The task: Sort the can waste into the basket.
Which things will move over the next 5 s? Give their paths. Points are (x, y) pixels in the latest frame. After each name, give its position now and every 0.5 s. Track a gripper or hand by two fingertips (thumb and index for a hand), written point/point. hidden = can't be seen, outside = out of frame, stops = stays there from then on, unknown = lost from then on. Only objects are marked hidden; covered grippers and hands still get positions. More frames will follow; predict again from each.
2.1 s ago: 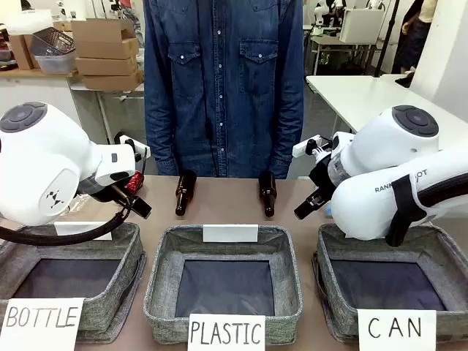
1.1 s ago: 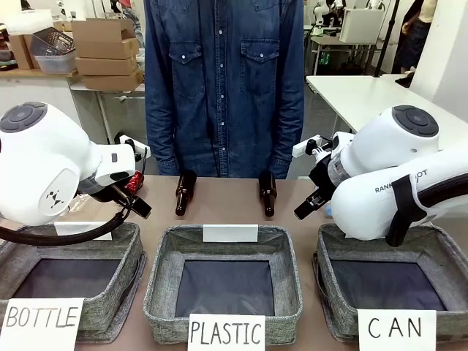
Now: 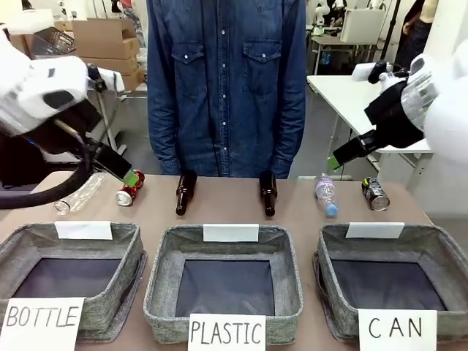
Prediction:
large clear plastic bottle: (80, 186) (80, 186) (80, 186) (80, 186) (90, 179) (117, 159) (143, 140) (172, 115) (201, 89) (211, 170) (221, 250)
hand on the left: outside outside outside outside (171, 136)/(164, 153) (169, 128)/(145, 149) (168, 121)/(127, 144) (173, 102)/(167, 129) (181, 80)/(222, 112) (201, 133)/(218, 157) (222, 185)/(214, 201)
robot's left gripper: (130, 182)/(102, 166) (67, 135)/(80, 144) (4, 105)/(32, 132) outside/(31, 131) (2, 106)/(31, 134) outside/(20, 129) outside outside outside/(5, 136) (25, 109)/(32, 139) outside
robot's right gripper: (360, 152)/(331, 163) (367, 162)/(358, 139) (404, 149)/(407, 108) (394, 155)/(396, 114) stops

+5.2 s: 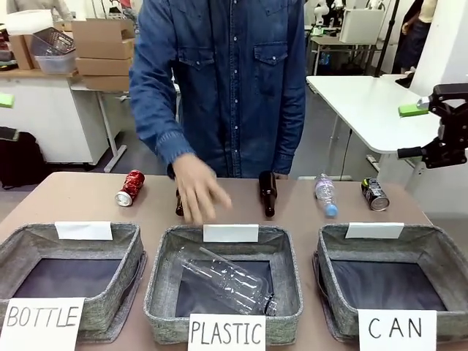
crushed red can: (129, 188) (129, 188) (129, 188) (129, 188) (129, 188) (129, 188) (129, 188) (129, 188) (129, 187) (108, 174) (41, 161)
brown glass bottle: (268, 192) (268, 192) (268, 192) (268, 192) (268, 192) (268, 192) (258, 170) (246, 131) (234, 89) (231, 69) (214, 52)
hand on the left: (230, 205)/(213, 219) (191, 174)/(185, 186) (178, 177)/(173, 186) (177, 179)/(172, 188) outside outside outside outside (208, 67)/(205, 88) (219, 61)/(229, 79) (217, 51)/(229, 66)
hand on the right: (275, 181)/(279, 188) outside (255, 180)/(260, 187) outside (257, 165)/(260, 172) (253, 180)/(270, 188) (247, 161)/(266, 176) (244, 123)/(246, 137) (242, 82)/(223, 92) (243, 64)/(220, 86) (246, 145)/(244, 157)
robot's left gripper: (11, 103)/(16, 133) (45, 110)/(47, 138) (58, 117)/(47, 138) (102, 164)/(77, 168) (111, 172)/(85, 175) (126, 195)/(99, 196) (136, 189)/(109, 189) (143, 196)/(125, 195) (143, 194)/(128, 193) (122, 185)/(117, 185) (59, 172)/(59, 172)

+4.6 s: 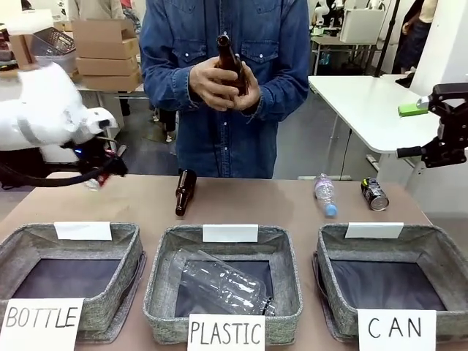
crushed red can: (101, 170) (26, 159) (6, 168) hidden hidden hidden hidden hidden (253, 181) (333, 193) (376, 200)
brown glass bottle: (231, 68) (209, 48) (128, 145) (72, 275) (63, 277) stops
small plastic bottle with blue cap: (325, 195) (325, 195) (325, 195) (325, 195) (325, 195) (325, 195) (325, 195) (325, 195) (325, 195) (325, 195) (308, 184)
hand on the left: (222, 59)/(237, 76) (216, 50)/(227, 63) (148, 139)/(126, 171) (88, 264)/(56, 283) (94, 246)/(56, 266) (178, 154)/(173, 160) outside outside outside outside outside
hand on the right: (244, 63)/(222, 89) (246, 166)/(249, 174) (271, 178)/(275, 185) (268, 176)/(272, 183) (266, 177)/(271, 184) (263, 181)/(268, 188) outside outside outside outside (289, 173)/(309, 186)
robot's left gripper: (112, 182)/(109, 182) (48, 176)/(48, 176) (24, 200)/(24, 200) outside outside outside (130, 188)/(130, 188) (266, 205)/(266, 205) (263, 192)/(263, 192) (356, 218)/(356, 218) (393, 229)/(393, 229)
robot's right gripper: (397, 153)/(399, 113) (397, 153)/(399, 113) (397, 153)/(399, 113) (397, 154)/(399, 113) (397, 154)/(399, 113) (397, 154)/(399, 113) (434, 169)/(430, 132) outside stops

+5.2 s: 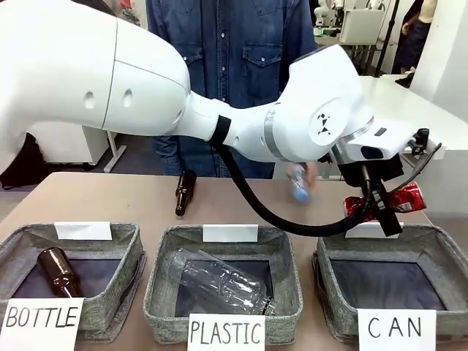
crushed red can: (385, 202) (378, 234) (371, 266) (370, 275) stops
small plastic bottle with blue cap: (299, 178) (270, 126) (241, 73) hidden hidden (234, 71) (244, 121) (244, 236) (245, 267) stops
hand on the right: (289, 173)/(309, 186) (271, 120)/(267, 131) (252, 66)/(226, 75) outside outside (250, 66)/(217, 76) (258, 109)/(229, 126) (251, 217)/(235, 236) (245, 229)/(233, 242) (251, 161)/(248, 169) (260, 178)/(264, 185)
robot's left gripper: (395, 228)/(394, 227) (395, 235)/(392, 226) (404, 244)/(395, 221) (416, 265)/(402, 228) (323, 214)/(300, 179) (97, 141)/(100, 133) (3, 115)/(11, 151) (23, 137)/(33, 171) (14, 135)/(23, 170) stops
robot's right gripper: outside outside outside outside outside outside outside outside (424, 159)/(440, 105) (439, 157)/(462, 101) (439, 158)/(462, 101)

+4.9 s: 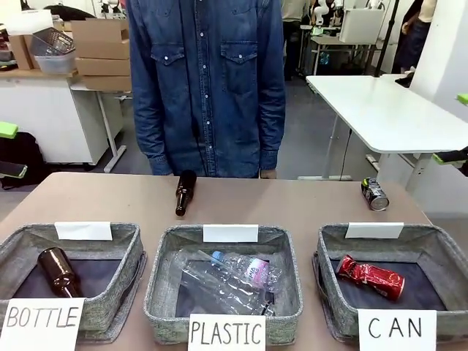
brown glass bottle: (185, 192) (185, 192) (185, 192) (198, 161) (214, 122) (204, 118) (155, 163) (106, 208) (96, 241) (96, 271) (94, 268)
black and yellow can: (374, 194) (374, 194) (374, 194) (374, 194) (374, 194) (375, 194) (377, 194) (378, 194) (378, 181) (378, 164) (418, 197)
hand on the left: outside outside (178, 173)/(170, 177) (189, 145)/(193, 151) (203, 109)/(221, 118) (197, 104)/(214, 118) (160, 147)/(153, 167) (123, 190)/(91, 216) (113, 228)/(89, 250) (110, 265)/(101, 280) (118, 212)/(107, 221)
hand on the right: (261, 178)/(265, 185) (254, 178)/(259, 185) (258, 178)/(262, 186) (263, 179)/(267, 186) (269, 181)/(273, 187) (272, 182)/(277, 188) (272, 182)/(277, 189) (273, 183)/(277, 189) (272, 180)/(277, 187) (271, 177)/(276, 184) (267, 180)/(271, 186)
robot's right gripper: (439, 157)/(462, 101) (419, 169)/(416, 131) (432, 171)/(409, 152) (424, 166)/(398, 153) (399, 189)/(371, 184) (392, 197)/(364, 192) (379, 192)/(366, 191) (377, 192)/(374, 192) (382, 193)/(370, 192) (380, 163)/(368, 161) (409, 195)/(403, 196)

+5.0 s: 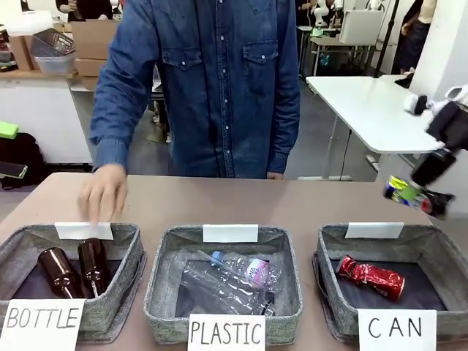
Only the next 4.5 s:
black and yellow can: (418, 197) (443, 255) (464, 268) (445, 256) (427, 260) (409, 276) (391, 291) (384, 298) stops
hand on the left: (118, 212)/(107, 221) (189, 155)/(184, 160) (170, 179)/(165, 186) (187, 166)/(181, 173) (200, 156)/(194, 163) (211, 148)/(205, 155) (221, 141)/(216, 147) (225, 138)/(220, 143) stops
hand on the right: (267, 180)/(271, 186) (254, 181)/(258, 187) (249, 178)/(254, 185) (253, 180)/(257, 187) outside outside outside outside outside outside
robot's right gripper: (409, 195)/(403, 196) (438, 256)/(454, 266) (456, 262)/outside (429, 239)/(461, 255) (424, 234)/(466, 255) (418, 230)/(461, 250) (405, 173)/(435, 157) (394, 133)/(414, 88) (394, 141)/(414, 100) (394, 142)/(415, 101)

